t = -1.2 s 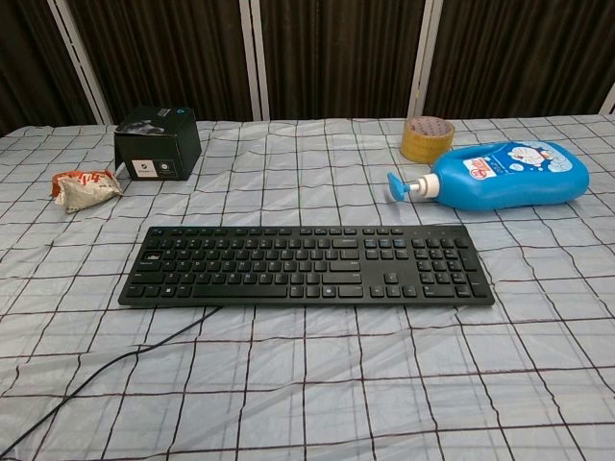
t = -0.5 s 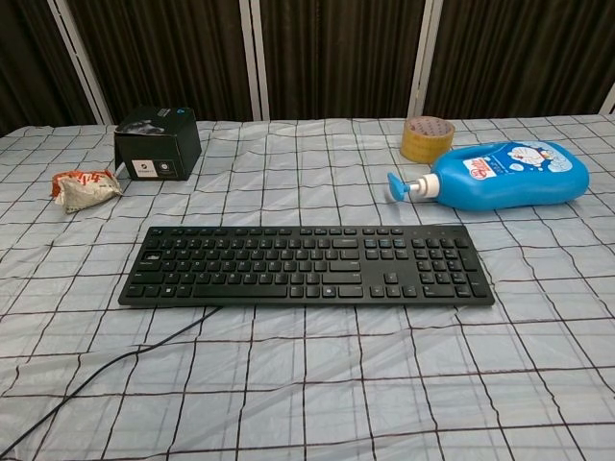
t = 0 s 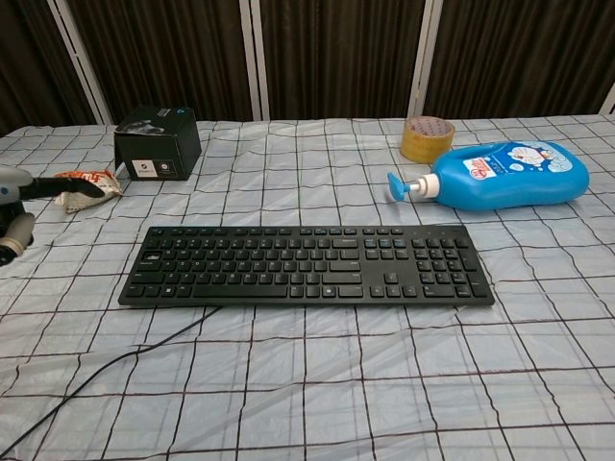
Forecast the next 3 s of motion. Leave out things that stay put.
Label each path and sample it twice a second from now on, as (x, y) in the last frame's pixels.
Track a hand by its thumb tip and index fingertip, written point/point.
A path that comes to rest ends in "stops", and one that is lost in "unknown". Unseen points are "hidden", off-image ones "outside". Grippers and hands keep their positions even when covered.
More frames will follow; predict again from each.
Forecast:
five-fingered robot hand: (3, 257)/(103, 194) (75, 310)/(164, 257) (97, 319)/(178, 269) (98, 318)/(178, 269) (102, 323)/(182, 274) (107, 316)/(183, 263) (88, 220)/(171, 149)

